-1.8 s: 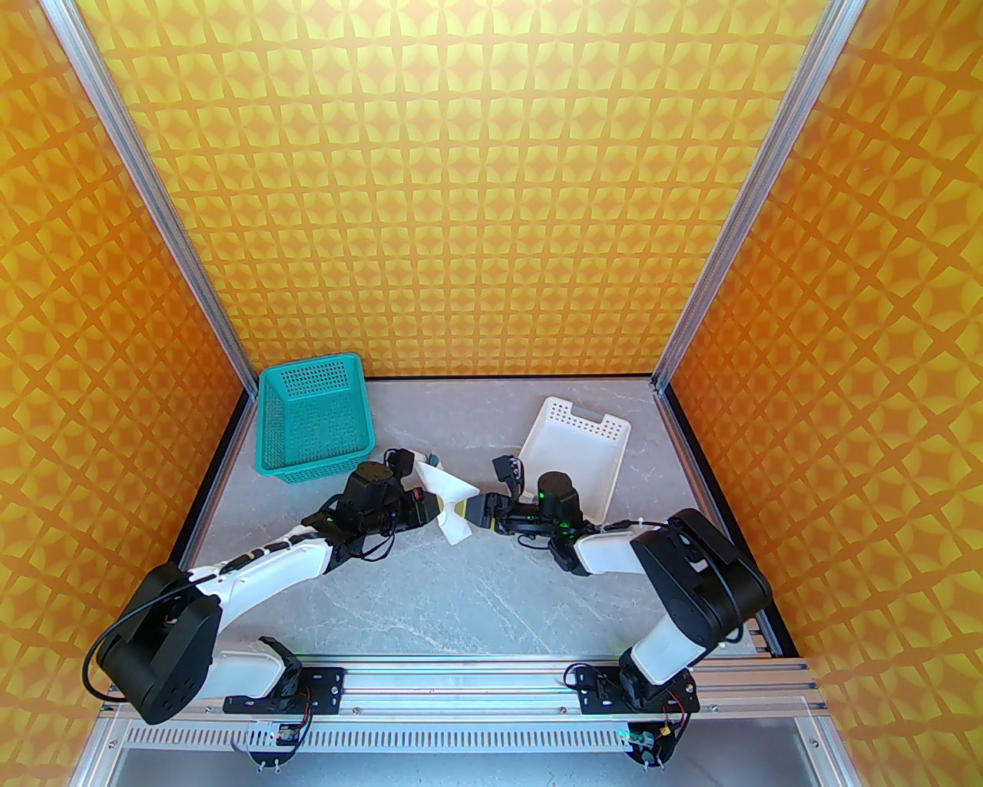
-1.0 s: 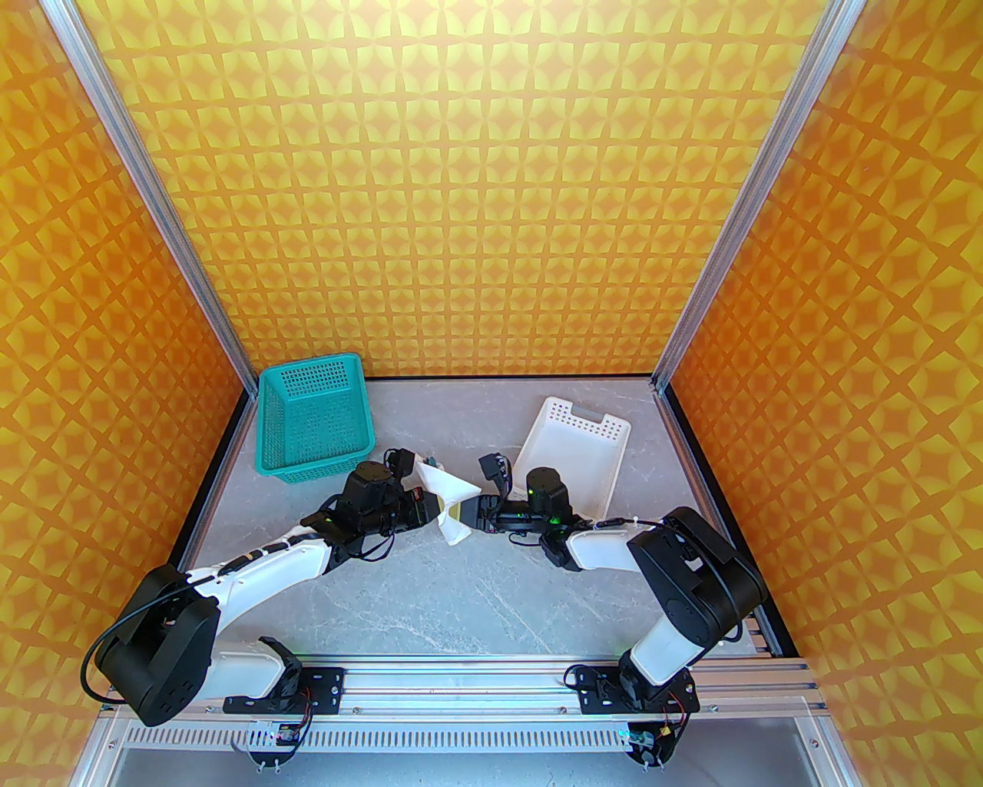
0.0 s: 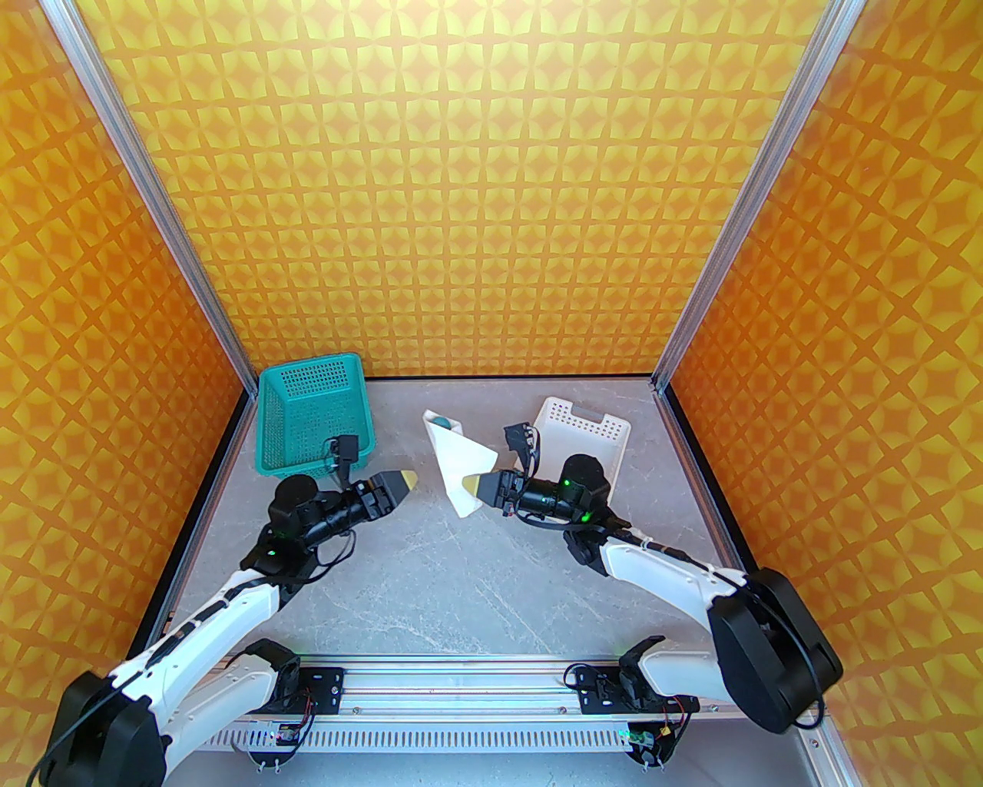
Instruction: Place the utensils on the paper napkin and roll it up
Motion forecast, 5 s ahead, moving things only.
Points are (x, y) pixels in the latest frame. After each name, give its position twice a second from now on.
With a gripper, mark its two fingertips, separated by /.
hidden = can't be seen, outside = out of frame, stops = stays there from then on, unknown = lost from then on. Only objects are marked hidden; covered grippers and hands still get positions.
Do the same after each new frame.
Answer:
white napkin roll with teal utensils: (458, 461) (455, 461) (452, 461) (455, 443) stops
left gripper: (418, 480)/(416, 475) (433, 470)/(430, 464) (448, 460)/(444, 453) (459, 456)/(450, 443) (466, 452)/(456, 438) (467, 450)/(461, 441) (467, 449)/(464, 444) stops
right gripper: (462, 483)/(462, 478) (459, 486)/(459, 482) (456, 490)/(456, 486) (459, 476)/(459, 471) (461, 467)/(461, 463) (462, 470)/(464, 464) (473, 468)/(477, 457) (493, 455)/(499, 438) (502, 447)/(509, 435) (523, 485)/(545, 440) (489, 533)/(509, 470)

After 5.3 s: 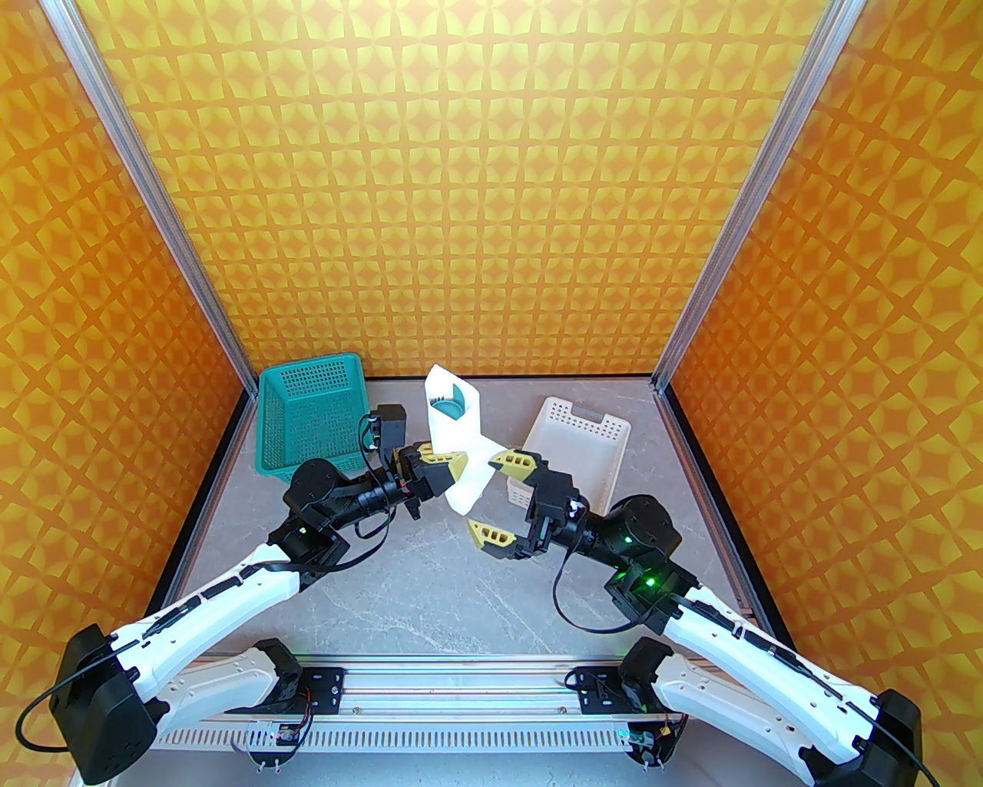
left gripper: (468, 455)/(465, 450) (465, 457)/(462, 452) (470, 458)/(464, 450) (475, 460)/(465, 449) (477, 459)/(466, 448) (481, 464)/(466, 447) (483, 472)/(465, 446) stops
right gripper: (467, 520)/(490, 460) (465, 509)/(490, 450) (460, 502)/(484, 451) (455, 495)/(478, 452) (454, 492)/(475, 455) (457, 488)/(473, 458) (461, 486)/(471, 459) stops

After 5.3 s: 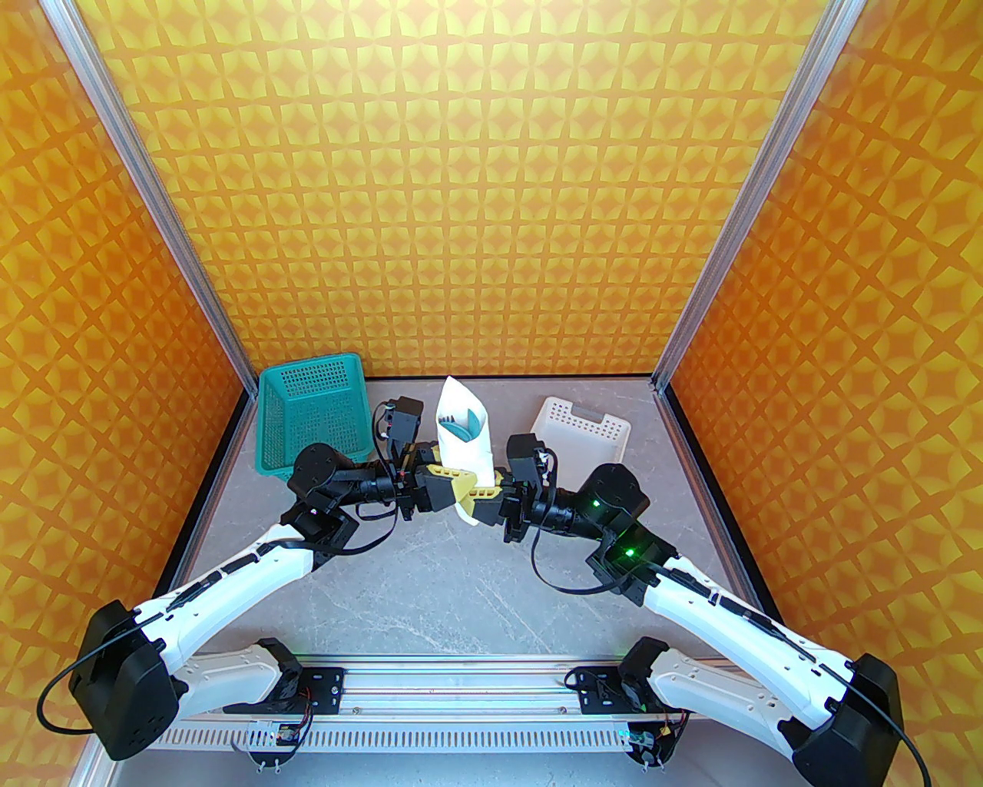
white napkin roll with teal utensils: (465, 449) (462, 448) (458, 448) (441, 435) (416, 412) (379, 384) (349, 377) (330, 386) (335, 398) (339, 409) (344, 421)
left gripper: (478, 477)/(465, 452) (473, 473)/(462, 453) (469, 470)/(459, 454) (452, 457)/(444, 446) (429, 432)/(421, 424) (391, 399)/(384, 393) (360, 387)/(354, 382) (339, 390)/(335, 386) (343, 401)/(338, 395) (347, 411)/(342, 404) (350, 421)/(346, 413)
right gripper: (456, 492)/(468, 466) (459, 502)/(472, 466) (461, 512)/(476, 467) (480, 526)/(502, 472) (506, 529)/(538, 484) (508, 533)/(544, 503) (494, 531)/(532, 508) (481, 523)/(521, 503) (477, 523)/(518, 503) stops

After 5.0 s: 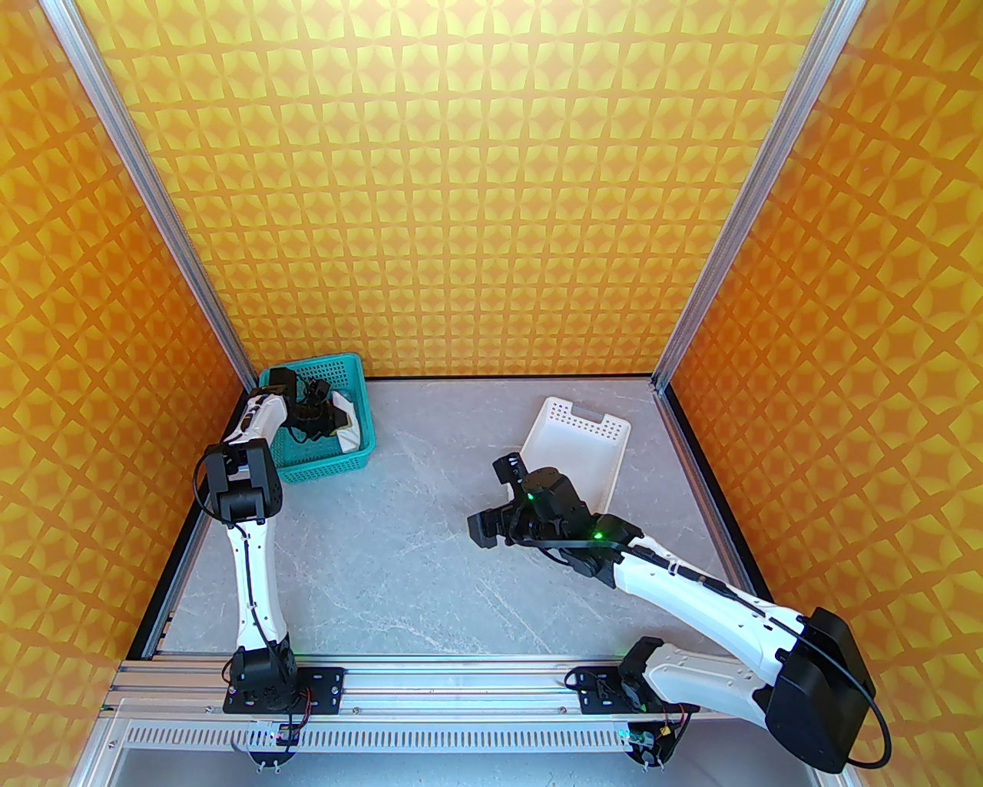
white napkin roll with teal utensils: (344, 421) (346, 423) (347, 426) (342, 428) (337, 430) (334, 431) (331, 433) (326, 434) stops
left gripper: (350, 421)/(346, 413) (352, 425)/(347, 416) (353, 429)/(349, 418) (337, 437)/(350, 422) (327, 442)/(351, 425) (321, 443)/(351, 426) (314, 444)/(352, 427) (309, 446)/(351, 428) (304, 446)/(347, 429) (285, 416)/(332, 400) (240, 417)/(299, 402)
right gripper: (470, 523)/(513, 504) (469, 522)/(512, 503) (468, 521)/(511, 503) (468, 521)/(511, 503) (469, 521)/(512, 502) (469, 520)/(512, 502) (470, 520)/(513, 501) (470, 519)/(513, 501) (468, 518)/(513, 500) (486, 506)/(534, 490) (523, 490)/(579, 479)

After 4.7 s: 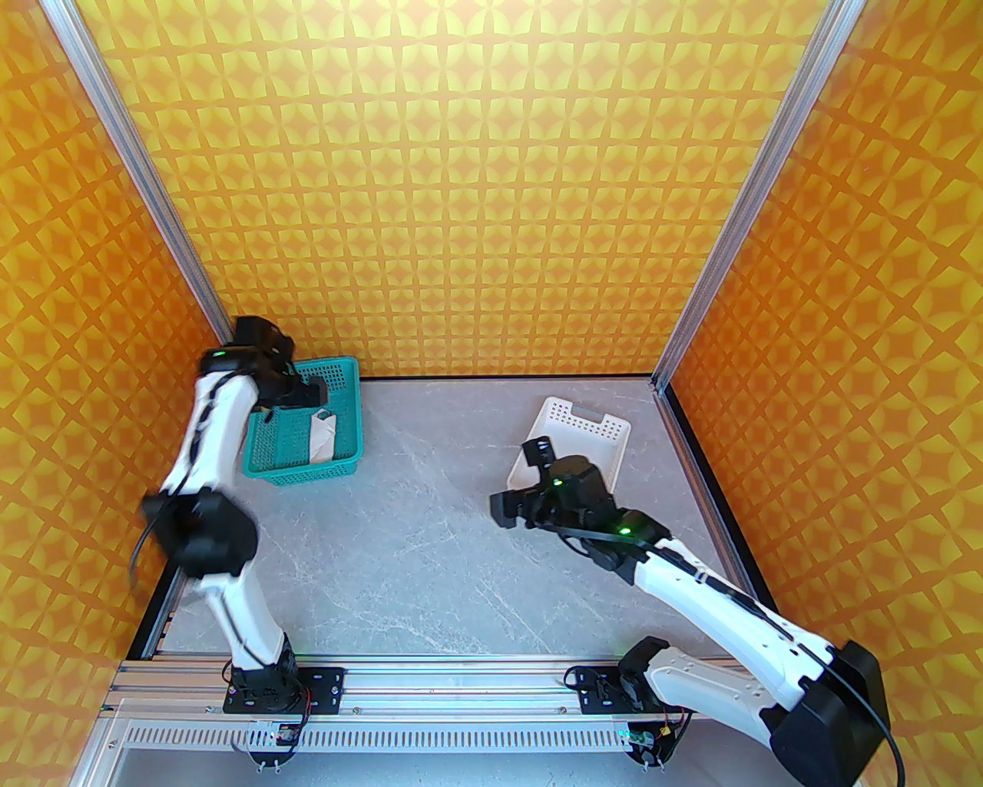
left gripper: (278, 404)/(326, 389) (215, 426)/(281, 410) (184, 501)/(260, 486) (201, 520)/(273, 503) (214, 515)/(286, 501) (218, 506)/(290, 493) (230, 501)/(300, 488) (245, 495)/(312, 484) (258, 485)/(322, 481) (266, 476)/(329, 475) (273, 475)/(336, 475)
right gripper: (493, 501)/(542, 486) (542, 483)/(604, 475) (588, 487)/(654, 492) (608, 492)/(676, 512) (590, 480)/(654, 497) (574, 470)/(637, 480) (571, 463)/(633, 469) stops

